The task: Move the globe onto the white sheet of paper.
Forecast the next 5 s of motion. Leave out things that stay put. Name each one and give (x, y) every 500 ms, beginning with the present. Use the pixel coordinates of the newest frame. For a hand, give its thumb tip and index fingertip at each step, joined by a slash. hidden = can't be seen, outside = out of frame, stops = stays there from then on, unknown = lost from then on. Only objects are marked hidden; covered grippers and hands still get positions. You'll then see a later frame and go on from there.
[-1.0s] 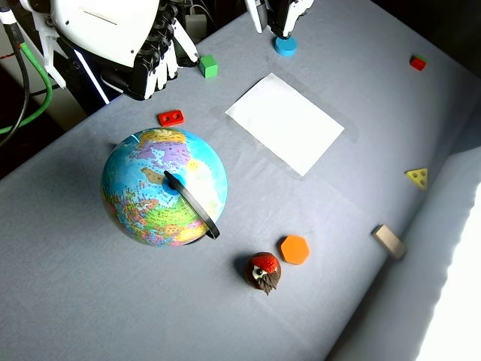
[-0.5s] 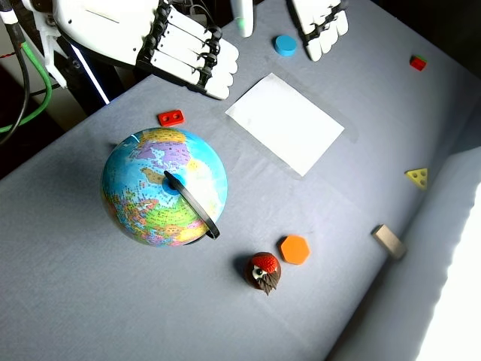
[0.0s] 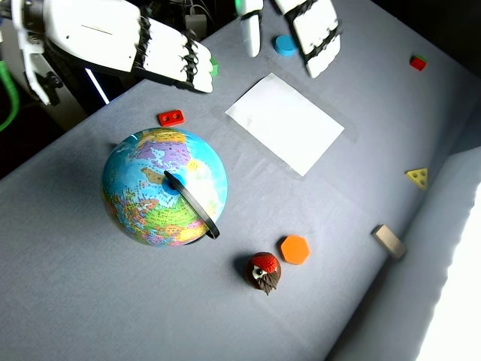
colorful globe on black stand: (165, 187) (165, 187) (165, 187) (165, 187) (165, 187) (166, 187) (177, 184) (197, 175) (223, 163) (243, 144) (263, 125)
left white robot hand: (171, 47)/(208, 53) (120, 69)/(149, 70) (89, 101)/(128, 100) (67, 133)/(115, 133) (85, 166)/(131, 171) (105, 195)/(149, 205) (134, 203)/(174, 215) (155, 187)/(196, 196) (174, 176)/(216, 184) (195, 162)/(233, 170) (217, 148)/(250, 156)
right white robot hand: (253, 56)/(313, 76) (219, 75)/(271, 104) (224, 80)/(274, 106) (227, 83)/(276, 108) (227, 83)/(276, 108) (227, 83)/(276, 108) (228, 82)/(277, 107) (226, 81)/(275, 106) stops

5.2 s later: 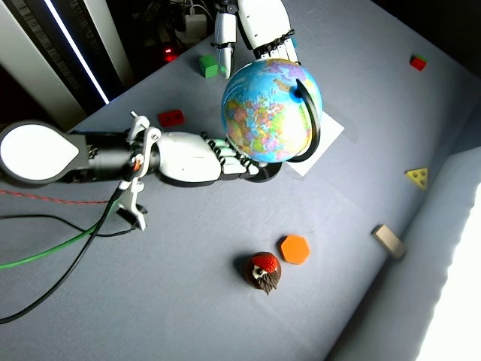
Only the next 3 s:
colorful globe on black stand: (271, 117) (292, 95) (301, 86) stops
left white robot hand: (225, 143)/(256, 150) (245, 124)/(274, 133) (252, 115)/(280, 125) (249, 114)/(279, 123) (215, 99)/(254, 128) (181, 85)/(229, 133) (161, 76)/(213, 136)
right white robot hand: (226, 77)/(275, 103) (224, 77)/(273, 102) (220, 76)/(268, 101) (213, 74)/(261, 100) (194, 72)/(247, 102) (175, 70)/(233, 104) (164, 68)/(225, 105)

